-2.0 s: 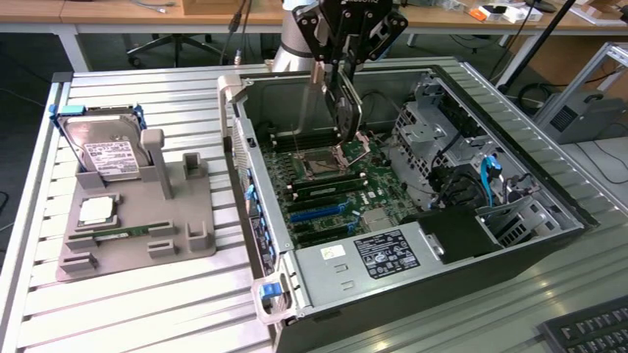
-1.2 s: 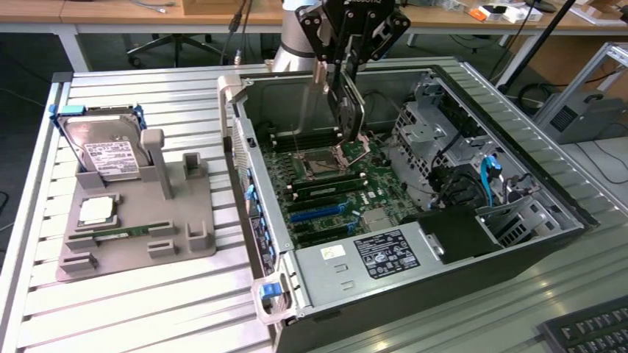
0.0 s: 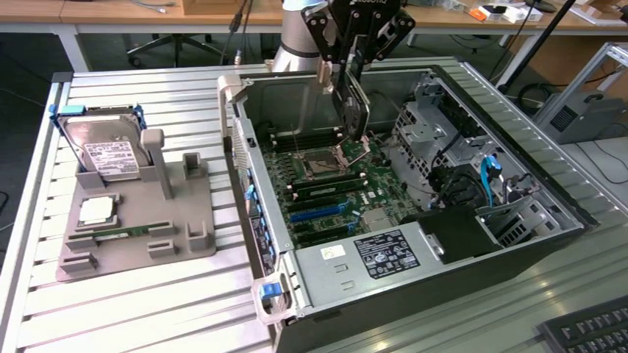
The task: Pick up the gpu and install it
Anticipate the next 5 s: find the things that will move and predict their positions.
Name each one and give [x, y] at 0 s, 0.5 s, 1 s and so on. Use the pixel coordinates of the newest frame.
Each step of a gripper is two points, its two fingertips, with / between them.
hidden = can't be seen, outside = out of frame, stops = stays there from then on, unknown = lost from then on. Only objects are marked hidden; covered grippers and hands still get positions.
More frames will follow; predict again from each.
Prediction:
graphics card: [346, 99] [348, 99] [350, 100] [353, 101] [358, 102] [363, 102] [368, 103] [373, 104] [375, 103] stops
black two-finger gripper: [339, 90]/[350, 89] [341, 90]/[352, 89] [344, 92]/[355, 91] [347, 93]/[358, 92] [353, 94]/[363, 93] [358, 96]/[368, 94] [364, 97]/[374, 95] [369, 98]/[379, 96] stops

